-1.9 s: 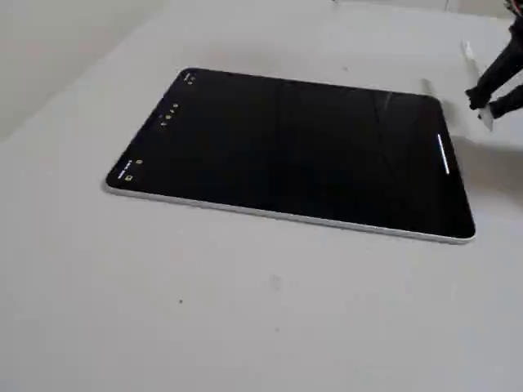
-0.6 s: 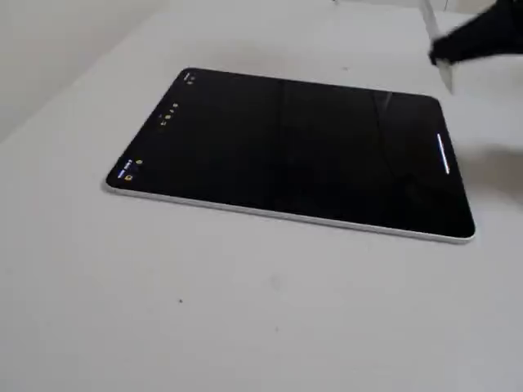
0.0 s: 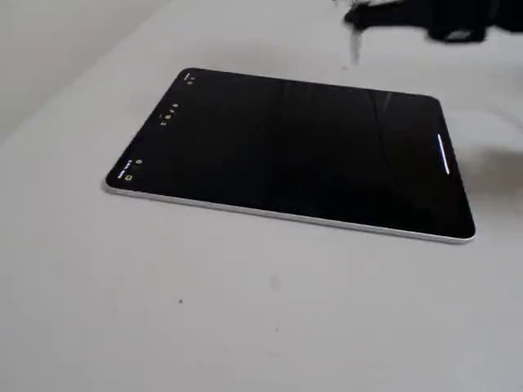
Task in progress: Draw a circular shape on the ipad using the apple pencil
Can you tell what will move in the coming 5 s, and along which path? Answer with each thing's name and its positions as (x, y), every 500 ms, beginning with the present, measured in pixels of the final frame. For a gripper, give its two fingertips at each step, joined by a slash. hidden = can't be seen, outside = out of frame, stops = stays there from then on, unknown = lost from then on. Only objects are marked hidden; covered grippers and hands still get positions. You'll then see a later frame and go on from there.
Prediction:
white Apple Pencil: (355, 10) (274, 38) (265, 46) (262, 51) (273, 59) (285, 62) (283, 53) (274, 50) (264, 45) (266, 21) hidden
black robot gripper: (351, 14)/(350, 21) (274, 59)/(271, 66) (267, 73)/(264, 81) (263, 79)/(261, 87) (275, 91)/(274, 100) (290, 95)/(288, 105) (284, 81)/(282, 89) (275, 79)/(273, 87) (264, 69)/(262, 77) (262, 30)/(261, 37) outside

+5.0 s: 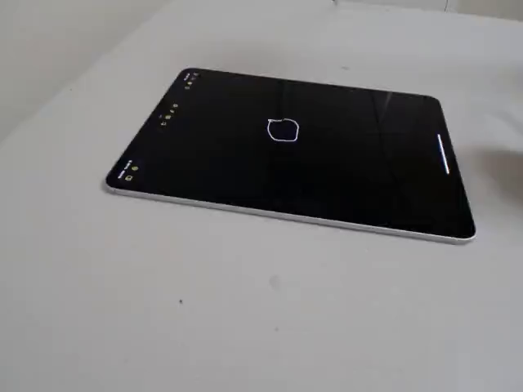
white Apple Pencil: hidden hidden (471, 44) (457, 86) stops
black robot gripper: outside outside (465, 38)/(477, 56) (457, 100)/(472, 114) stops

